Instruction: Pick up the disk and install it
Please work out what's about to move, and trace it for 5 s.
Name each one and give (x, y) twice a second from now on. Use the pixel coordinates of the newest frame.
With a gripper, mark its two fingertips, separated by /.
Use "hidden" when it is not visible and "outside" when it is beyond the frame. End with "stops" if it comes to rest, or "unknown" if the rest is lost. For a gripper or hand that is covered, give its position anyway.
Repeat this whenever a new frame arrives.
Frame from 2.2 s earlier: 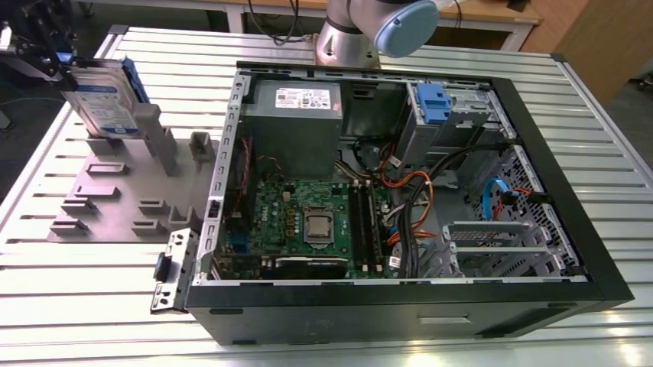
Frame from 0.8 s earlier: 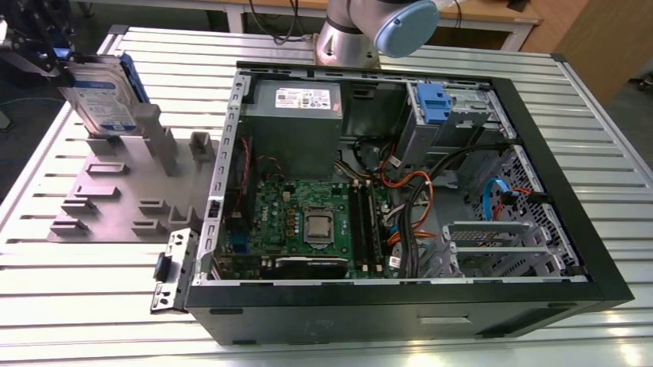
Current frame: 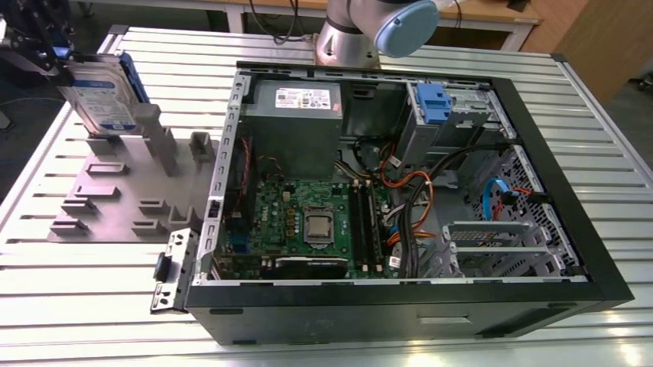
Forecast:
hard disk in blue caddy: (109, 99) (108, 97) (108, 96) (107, 95) (106, 93) (106, 91) (105, 90) stops
robot gripper: (65, 83)/(70, 72) (65, 81)/(70, 71) (64, 80)/(69, 70) (63, 79)/(68, 69) (62, 78)/(67, 68) (61, 76)/(66, 66) (60, 74)/(65, 64) stops

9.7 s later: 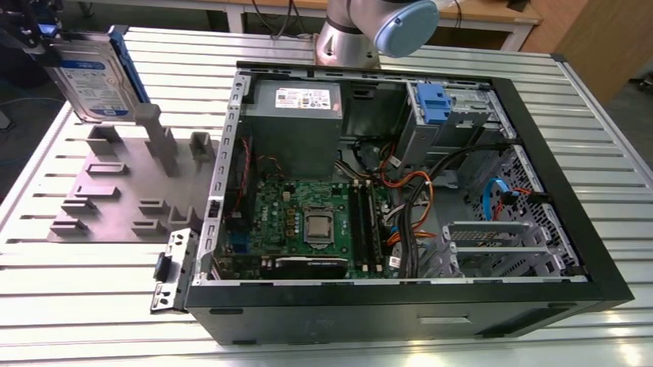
hard disk in blue caddy: (99, 77) (98, 77) (98, 76) (97, 76) (96, 74) (96, 73) (96, 72) (94, 69) stops
robot gripper: (52, 63)/(57, 53) (51, 62)/(56, 52) (51, 61)/(56, 51) (50, 60)/(55, 50) (49, 59)/(54, 49) (48, 58)/(53, 48) (47, 57)/(53, 46) (45, 54)/(50, 43) stops

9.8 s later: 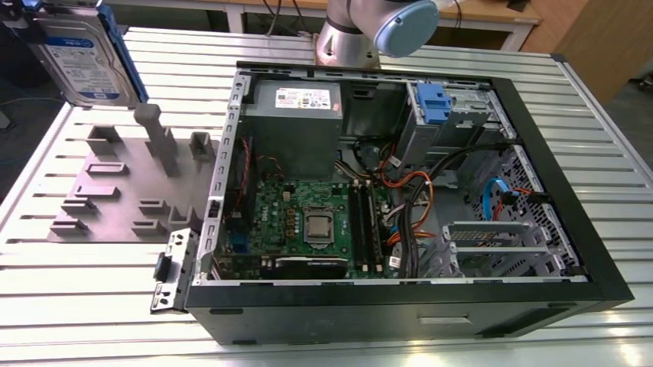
robot gripper: (37, 41)/(43, 31) (36, 40)/(42, 30) (36, 40)/(42, 30) (35, 39)/(42, 29) (35, 38)/(41, 28) (35, 37)/(41, 26) (34, 36)/(40, 26) (33, 34)/(39, 24) (31, 32)/(37, 21) stops

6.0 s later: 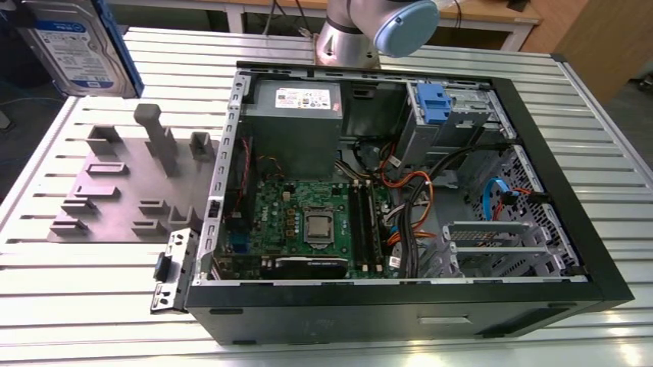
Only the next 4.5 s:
robot gripper: (28, 26)/(34, 16) (26, 25)/(32, 15) (26, 23)/(32, 13) (25, 22)/(31, 12) (24, 21)/(30, 11) (23, 20)/(29, 10) stops

